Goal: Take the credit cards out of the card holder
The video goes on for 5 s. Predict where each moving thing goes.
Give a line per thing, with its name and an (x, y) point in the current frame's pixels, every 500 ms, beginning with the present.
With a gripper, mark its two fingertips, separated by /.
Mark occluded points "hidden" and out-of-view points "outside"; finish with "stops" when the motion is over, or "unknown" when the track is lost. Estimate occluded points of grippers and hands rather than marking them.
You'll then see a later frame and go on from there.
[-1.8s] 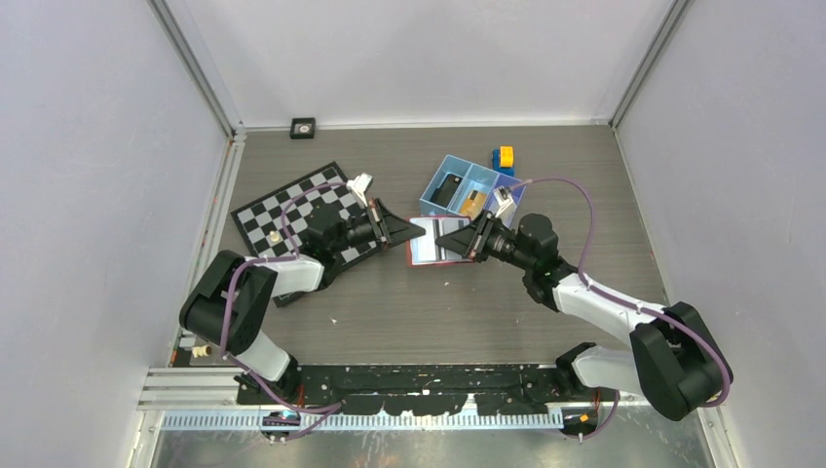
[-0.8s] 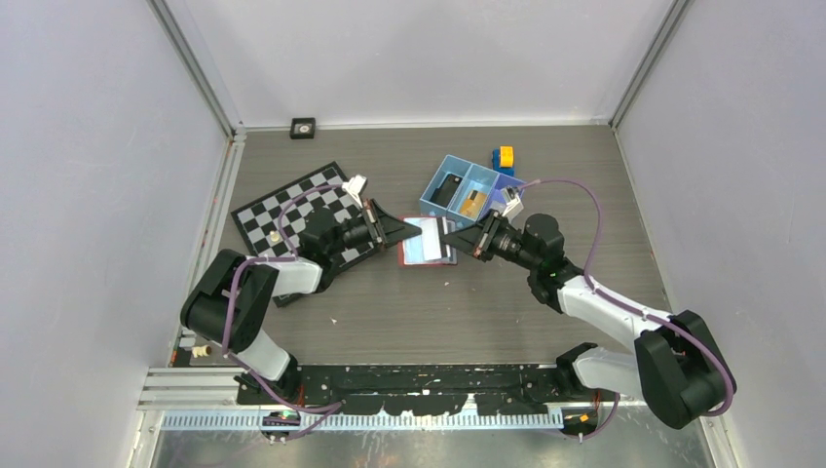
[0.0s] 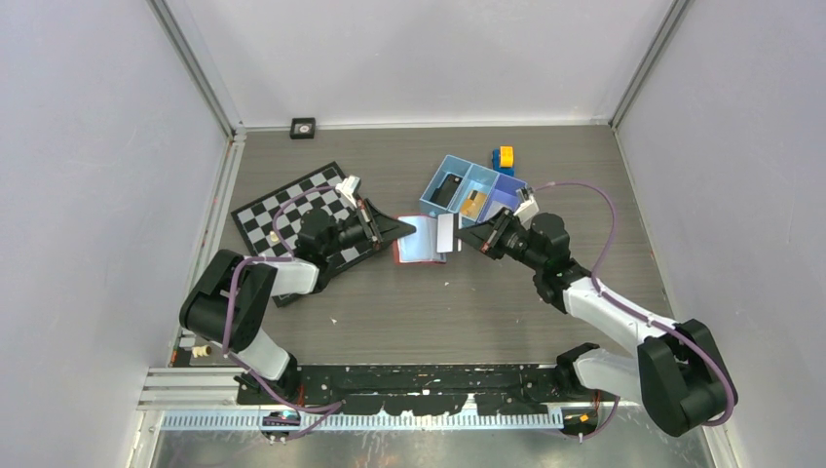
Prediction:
first gray striped credit card: (448, 233) (462, 233) (490, 224) (498, 211) (499, 207) (499, 207) (496, 211) (497, 215) (497, 216) hidden hidden
robot's right gripper: (458, 232)/(458, 232) (472, 233)/(472, 233) (499, 226)/(499, 226) (508, 213)/(508, 213) (510, 208)/(510, 208) (507, 207)/(507, 207) (503, 214)/(503, 214) (499, 204)/(509, 212) (473, 210)/(488, 224) (438, 218)/(445, 226) (434, 221)/(440, 229)

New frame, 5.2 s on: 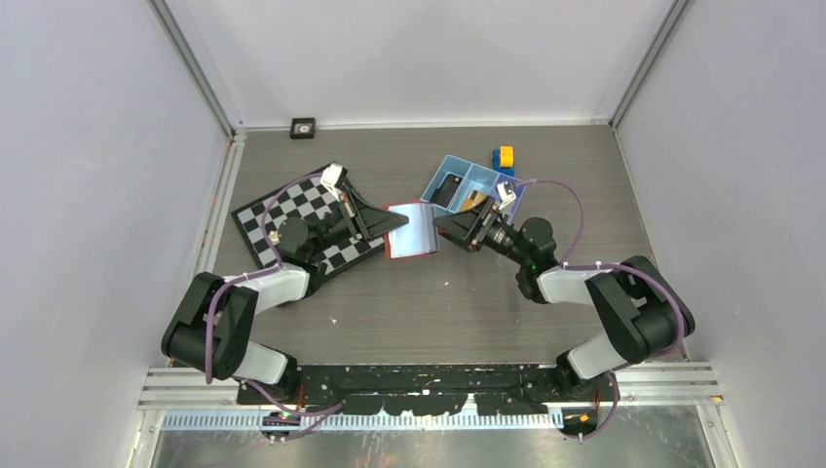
robot's left gripper: (407, 217)/(407, 216) (406, 214)/(406, 214) (403, 212)/(403, 212) (404, 214)/(404, 214) (404, 220)/(405, 219) (373, 225)/(386, 218) (410, 245)/(418, 245) (422, 253)/(427, 253) (416, 235)/(419, 233) stops
robot's right gripper: (434, 220)/(437, 229) (433, 219)/(431, 227) (448, 215)/(448, 220) (448, 222)/(449, 224) (449, 226)/(449, 227) (452, 231)/(452, 231) (452, 232)/(452, 232) (451, 232)/(451, 233) (445, 234)/(445, 234) stops

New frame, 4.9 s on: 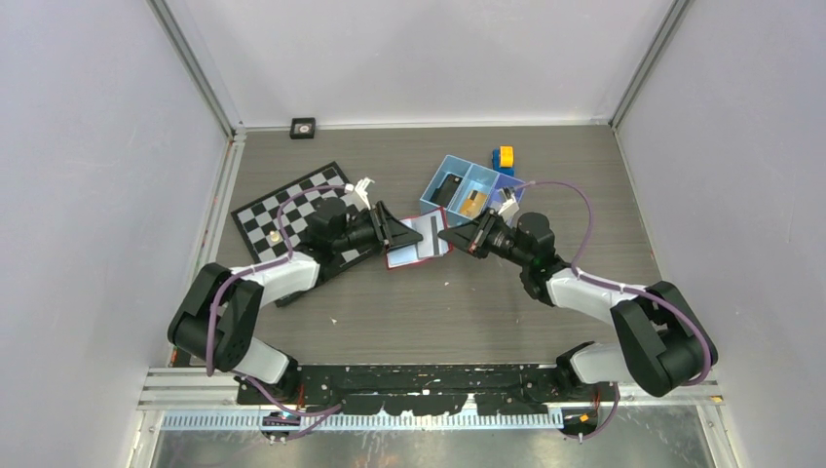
second gray striped credit card: (427, 237) (425, 231) (423, 228) (423, 228) (424, 229) (425, 229) (421, 225) stops

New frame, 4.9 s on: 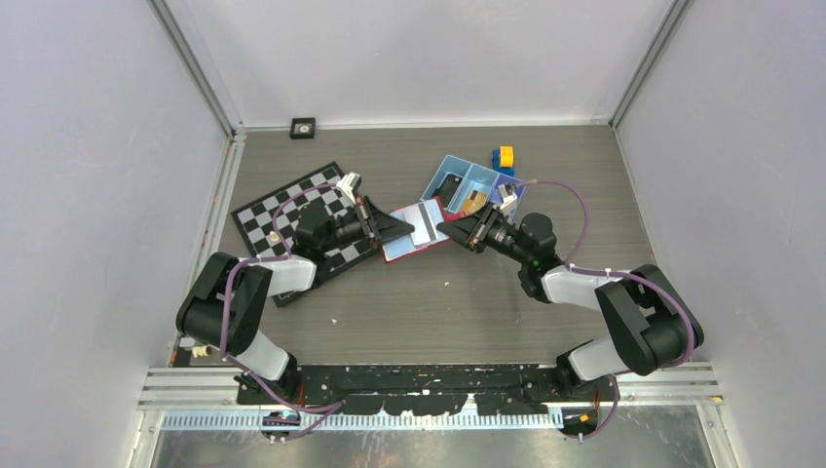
red card holder: (416, 230) (422, 237) (428, 244) (424, 257) (421, 265) stops
second gray striped credit card: (421, 224) (411, 220) (402, 216) (410, 225) (418, 230) (421, 231) (478, 218) (497, 210) (496, 207) (496, 212) (497, 215)
robot's left gripper: (413, 227)/(413, 226) (410, 226)/(410, 226) (395, 221)/(395, 221) (394, 227)/(394, 227) (413, 234)/(414, 233) (415, 237)/(417, 235) (406, 239)/(413, 235) (398, 240)/(407, 236) stops
robot's right gripper: (439, 225)/(440, 226) (450, 222)/(451, 223) (450, 238)/(451, 240) (443, 234)/(458, 247) (434, 229)/(441, 234) (430, 232)/(430, 232) (490, 215)/(490, 215) (506, 212)/(506, 212) (502, 207)/(502, 207) (498, 200)/(501, 203) (499, 195)/(509, 206)

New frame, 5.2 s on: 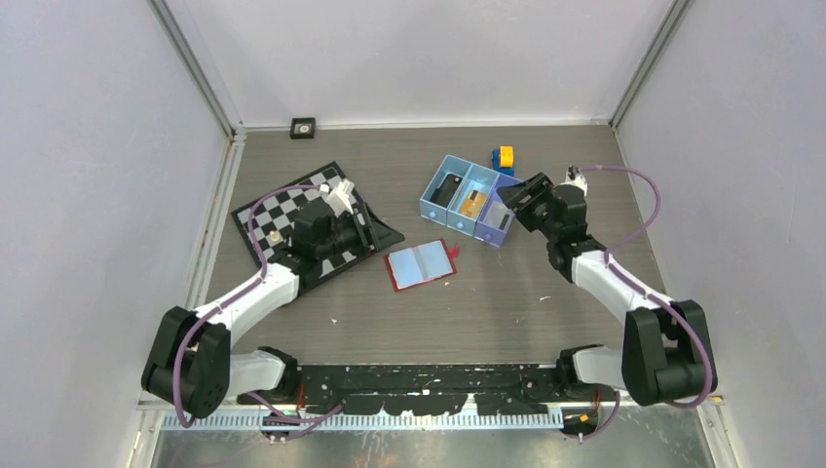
robot's left gripper: (391, 240)/(402, 236) (369, 247)/(384, 245) (369, 265)/(383, 263) (375, 264)/(388, 261) (377, 270)/(390, 267) (377, 269)/(390, 266) (379, 272)/(393, 268) (381, 281)/(397, 276) (396, 275)/(407, 271) (397, 275)/(410, 270) (402, 269)/(414, 264)
robot's right gripper: (499, 191)/(512, 205) (451, 232)/(474, 238) (442, 261)/(467, 262) (437, 266)/(457, 265) (445, 261)/(466, 260) (449, 247)/(470, 247) (455, 248)/(456, 248) (453, 251)/(454, 251) (452, 255)/(453, 255) stops

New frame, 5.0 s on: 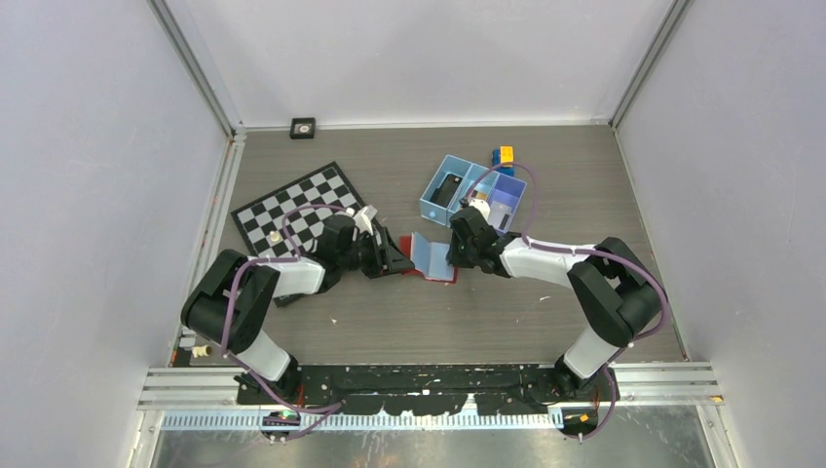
red card holder: (429, 259) (434, 259) (435, 258) (440, 257) (444, 253) (442, 254) (437, 254) (433, 250) (425, 235) stops
robot's left gripper: (402, 269)/(414, 265) (402, 266)/(413, 261) (401, 267)/(412, 262) (405, 264)/(414, 259) (424, 262)/(432, 257) (428, 260)/(435, 255) (421, 266)/(426, 263) (418, 257)/(419, 257) (407, 243)/(407, 242) stops
robot's right gripper: (449, 258)/(450, 258) (448, 258)/(456, 258) (447, 248)/(463, 249) (441, 261)/(444, 261) (442, 256)/(444, 257) (436, 258)/(438, 258) (435, 259)/(437, 259) (444, 248)/(464, 252) (452, 239)/(473, 249) (446, 232)/(455, 237) (452, 235)/(455, 236)

